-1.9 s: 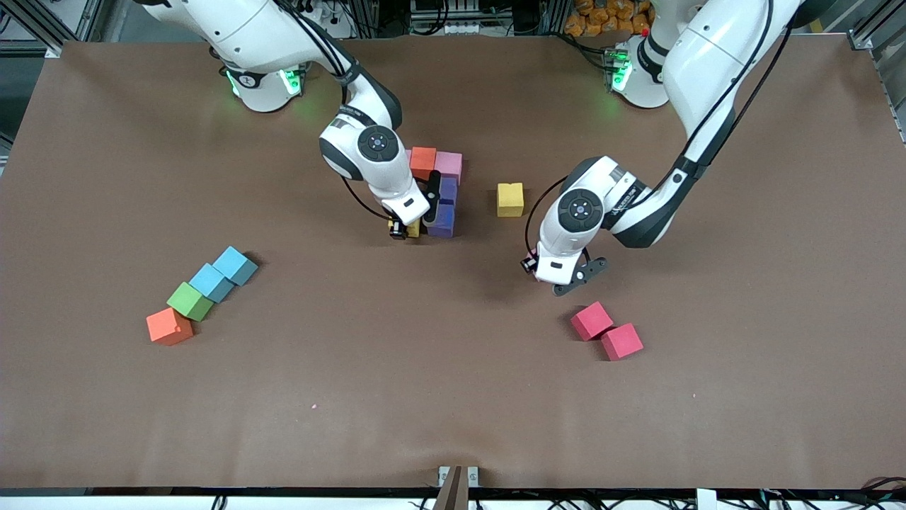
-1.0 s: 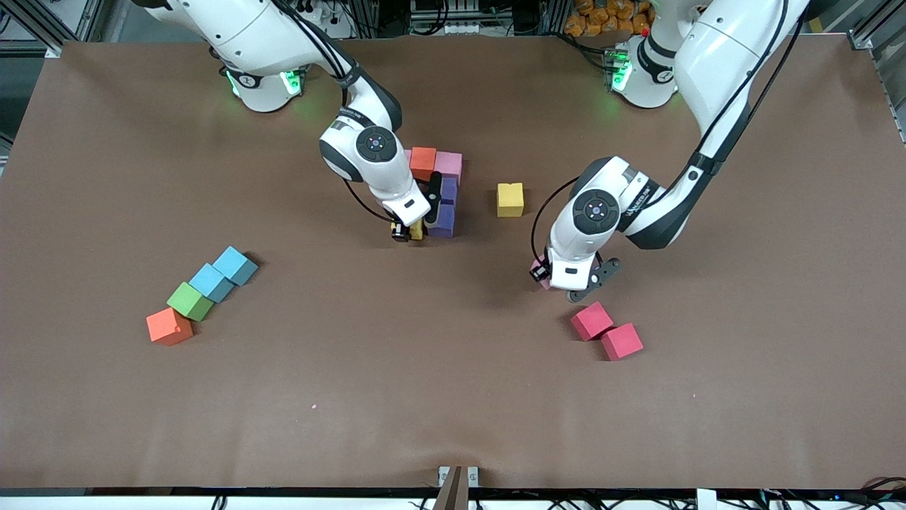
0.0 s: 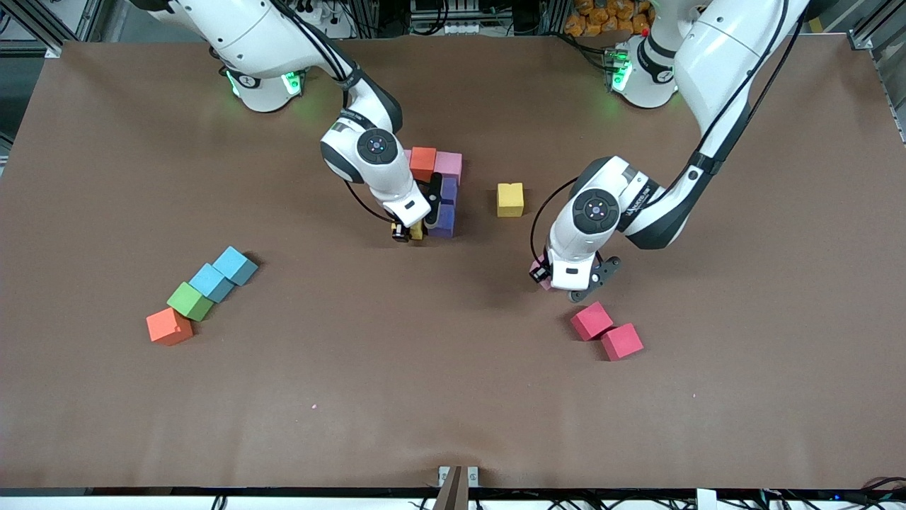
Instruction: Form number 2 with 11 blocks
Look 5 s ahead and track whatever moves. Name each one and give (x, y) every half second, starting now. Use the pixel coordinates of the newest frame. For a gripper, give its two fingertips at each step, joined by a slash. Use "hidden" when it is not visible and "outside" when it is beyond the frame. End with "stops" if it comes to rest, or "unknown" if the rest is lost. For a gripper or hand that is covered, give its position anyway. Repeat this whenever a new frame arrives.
pink cube: (545, 272) (545, 272) (545, 272) (545, 272) (540, 273) (518, 262) (484, 244) (443, 221) (406, 207) (392, 210) (389, 210)
robot's left gripper: (541, 277)/(557, 263) (541, 277)/(557, 263) (541, 277)/(557, 263) (541, 277)/(557, 263) (540, 278)/(555, 263) (519, 270)/(533, 253) (482, 249)/(494, 231) (436, 225)/(445, 205) (402, 214)/(408, 194) (391, 217)/(395, 197) (381, 210)/(385, 191)
robot's right gripper: (407, 238)/(410, 217) (413, 232)/(416, 212) (415, 233)/(418, 213) (416, 233)/(419, 213) (410, 237)/(415, 205) (388, 232)/(395, 198) (304, 264)/(321, 228) (225, 290)/(253, 256) (191, 288)/(219, 257) (199, 294)/(207, 258) (219, 291)/(205, 260)

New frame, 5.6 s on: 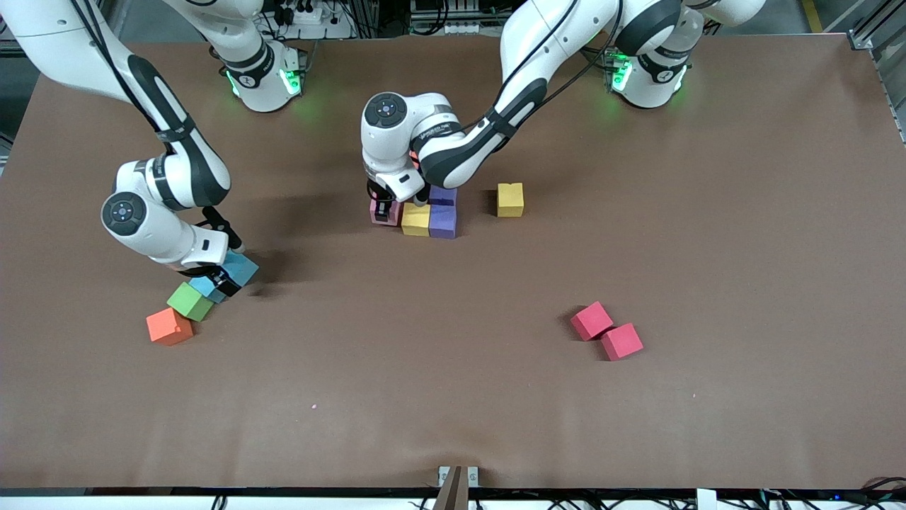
light blue cube: (236, 268) (238, 268) (237, 271) (236, 274) (234, 277) (237, 280) (267, 280) (297, 279) (341, 271) (376, 262) (386, 254)
robot's left gripper: (383, 217)/(386, 198) (384, 220)/(386, 201) (387, 225)/(389, 207) (389, 226)/(390, 208) (389, 228)/(391, 209) (388, 231)/(391, 204) (384, 225)/(387, 193) (410, 243)/(414, 208) (496, 311)/(502, 271) (568, 340)/(574, 299) (582, 333)/(597, 298)
robot's right gripper: (234, 289)/(213, 264) (240, 282)/(218, 257) (255, 281)/(232, 258) (246, 281)/(227, 262) (231, 290)/(218, 275) (231, 294)/(223, 277) (247, 299)/(251, 278) (256, 294)/(271, 277) (336, 267)/(356, 259) (365, 259)/(385, 255) (376, 255)/(397, 253)

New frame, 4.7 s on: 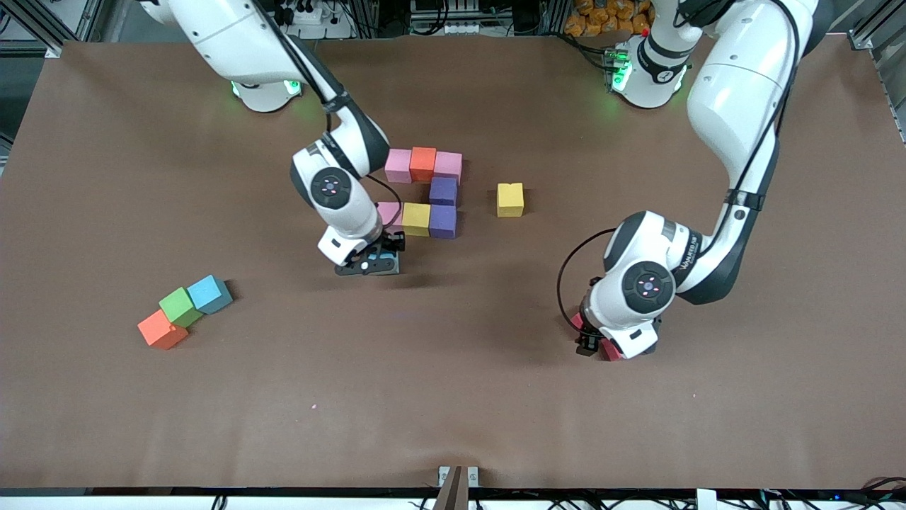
robot's left gripper: (580, 342)/(587, 302) (583, 330)/(602, 298) (582, 332)/(605, 304) (580, 333)/(604, 306) (580, 334)/(604, 307) (581, 335)/(605, 308) (588, 338)/(611, 311) stops
robot's right gripper: (373, 257)/(393, 254) (380, 251)/(400, 249) (379, 245)/(399, 243) (378, 244)/(398, 243) (374, 243)/(398, 243) (362, 246)/(398, 247) (342, 247)/(380, 249) (255, 276)/(295, 263) (192, 305)/(220, 273) (194, 311)/(196, 272) (197, 315)/(189, 280)

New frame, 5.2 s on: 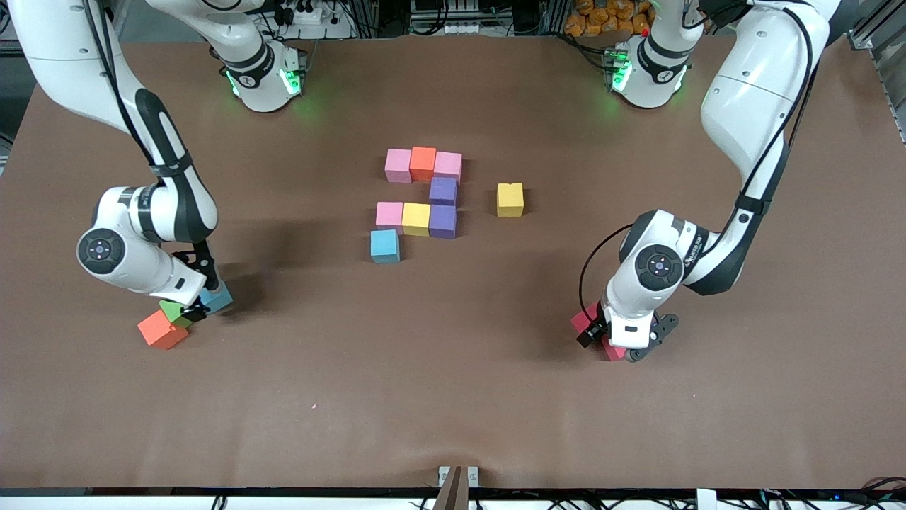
light blue cube: (212, 295) (211, 295) (240, 296) (283, 298) (319, 295) (347, 287) (376, 280) (390, 273) stops
robot's right gripper: (203, 310)/(193, 276) (213, 307)/(202, 274) (224, 315)/(219, 295) (257, 315)/(261, 294) (336, 294)/(352, 277) (384, 273)/(405, 266) (372, 282)/(393, 278) (381, 277)/(401, 273) stops

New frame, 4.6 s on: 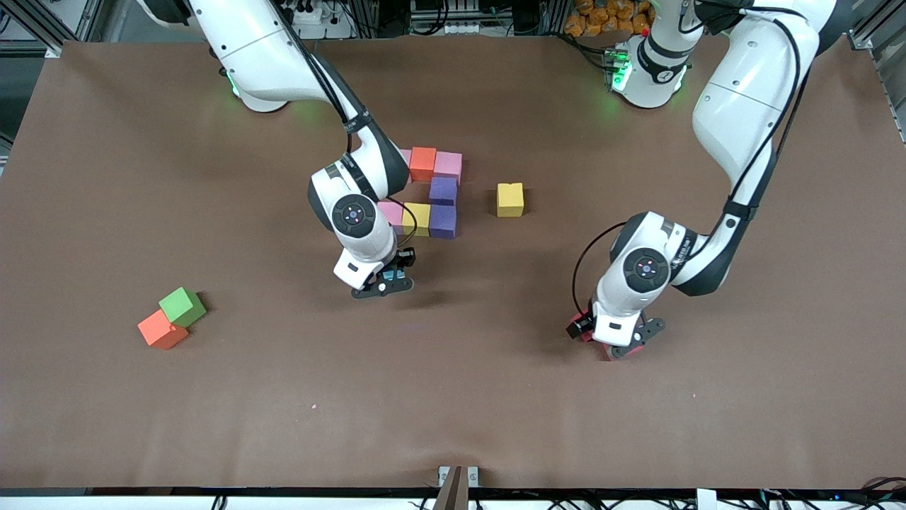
crimson cube: (592, 322) (592, 322) (592, 322) (586, 326) (559, 319) (519, 304) (489, 292) (473, 284) (458, 279) (449, 275) (441, 272)
robot's left gripper: (578, 333)/(608, 313) (573, 331)/(604, 312) (574, 331)/(605, 313) (581, 337)/(601, 324) (552, 330)/(569, 313) (516, 316)/(529, 297) (486, 301)/(493, 279) (475, 296)/(476, 273) (461, 289)/(460, 265) (447, 289)/(447, 266) (442, 284)/(441, 261)
robot's right gripper: (379, 273)/(400, 269) (378, 274)/(398, 270) (363, 273)/(401, 268) (279, 283)/(322, 268) (182, 296)/(227, 278) (80, 254)/(134, 240) (49, 223)/(106, 216) (21, 215)/(78, 214) (14, 209)/(71, 212) (20, 209)/(83, 212) outside/(37, 192)

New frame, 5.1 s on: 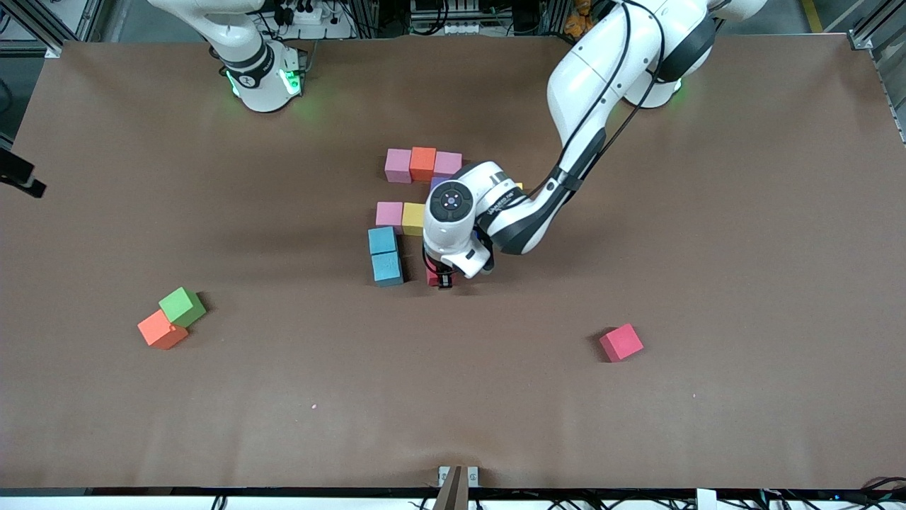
crimson cube: (440, 272) (439, 272) (435, 275) (438, 279) (433, 277) (425, 279) (419, 278) (415, 278) stops
robot's left gripper: (442, 282)/(440, 259) (441, 281)/(437, 259) (437, 285)/(433, 263) (441, 290)/(436, 268) (434, 286)/(430, 264) (426, 289)/(423, 268) (418, 289)/(416, 268) (416, 288)/(413, 267) (413, 288)/(412, 267) (410, 294)/(409, 261) (413, 288)/(411, 253)
robot's right gripper: outside/(43, 192) (11, 191)/(72, 193) (7, 186)/(65, 196) (5, 185)/(63, 196) outside/(53, 194) stops

